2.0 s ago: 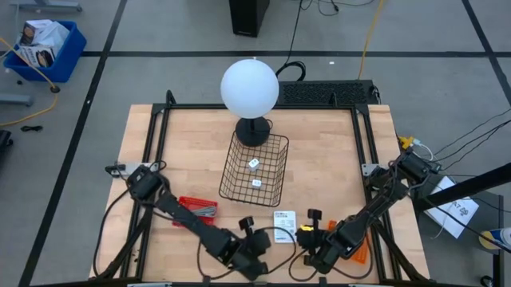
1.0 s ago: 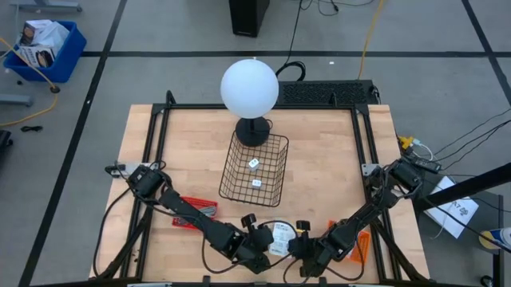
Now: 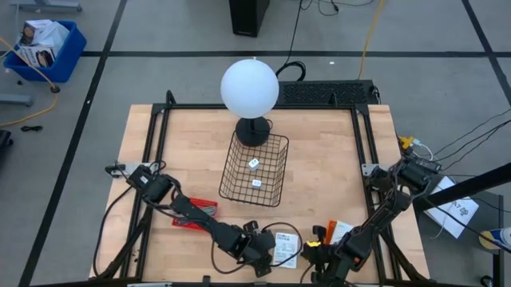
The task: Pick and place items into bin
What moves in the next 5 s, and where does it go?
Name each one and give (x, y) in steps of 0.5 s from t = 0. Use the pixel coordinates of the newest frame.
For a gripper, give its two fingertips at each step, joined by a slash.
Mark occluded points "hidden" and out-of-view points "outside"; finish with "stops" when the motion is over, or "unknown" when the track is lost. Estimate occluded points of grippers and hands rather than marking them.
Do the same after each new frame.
robot's left gripper: (268, 247)/(268, 248) (272, 249)/(272, 250) (270, 250)/(270, 251) (270, 247)/(271, 248) (271, 246)/(271, 247) (271, 246)/(272, 247) (276, 247)/(277, 249) (281, 246)/(281, 249) stops
robot's right gripper: (301, 254)/(301, 254) (297, 253)/(297, 253) (291, 251)/(291, 251) (288, 255)/(288, 255) (286, 255)/(286, 255) (281, 248)/(281, 248) (281, 244)/(281, 244) (283, 246)/(283, 246) stops

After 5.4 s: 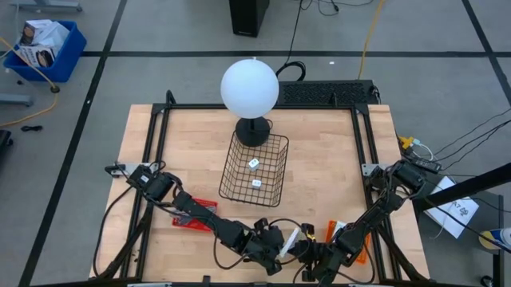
robot's left gripper: (282, 245)/(283, 247) (282, 245)/(283, 247) (282, 245)/(283, 247) (282, 244)/(282, 247) (278, 241)/(279, 243) (275, 235)/(275, 238) (270, 231)/(270, 233) (268, 240)/(269, 242) (274, 274)/(274, 277) outside (240, 252)/(239, 255)
robot's right gripper: (287, 249)/(287, 249) (288, 251)/(288, 251) (289, 255)/(289, 251) (291, 259)/(290, 252) (296, 266)/(295, 259) (303, 262)/(301, 256) (300, 253)/(297, 246) (297, 250)/(289, 237) (297, 249)/(290, 237) stops

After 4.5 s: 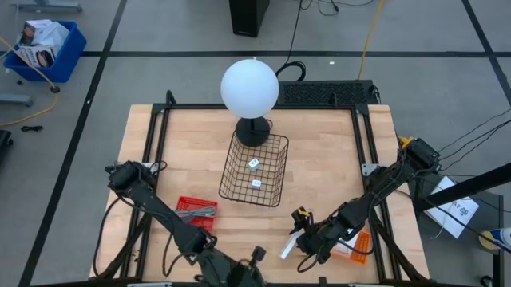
white product box: (291, 244) (291, 244) (290, 245) (293, 244) (312, 242) (334, 239) (343, 242) stops
robot's left gripper: outside (240, 252)/(239, 255) (238, 248)/(237, 251) (240, 245)/(239, 248) (242, 242)/(241, 245) (242, 242)/(241, 245) (242, 241)/(241, 244) (243, 240)/(242, 243) (245, 233)/(244, 236) (245, 236)/(244, 239) (242, 245)/(241, 247)
robot's right gripper: (296, 246)/(290, 234) (296, 245)/(290, 234) (294, 245)/(290, 237) (293, 244)/(292, 242) (317, 244)/(317, 242) (340, 238)/(340, 236) (349, 238)/(349, 236) (349, 243)/(351, 237) (344, 244)/(346, 234) (332, 250)/(331, 240) (321, 261)/(314, 251)

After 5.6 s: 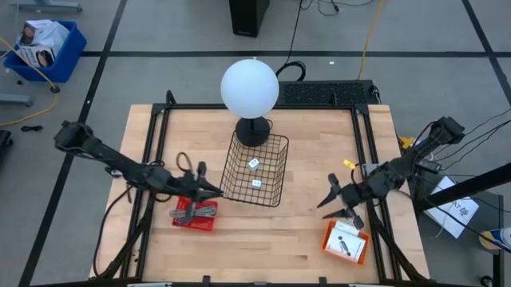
robot's left gripper: (226, 194)/(225, 196) (208, 184)/(208, 187) (201, 181)/(201, 183) (199, 177)/(199, 180) (196, 171)/(196, 174) (198, 176)/(198, 178) stops
robot's right gripper: (322, 219)/(317, 209) (336, 204)/(331, 194) (336, 202)/(331, 193) (332, 199)/(327, 190) (326, 192)/(323, 183) (324, 188)/(321, 179) stops

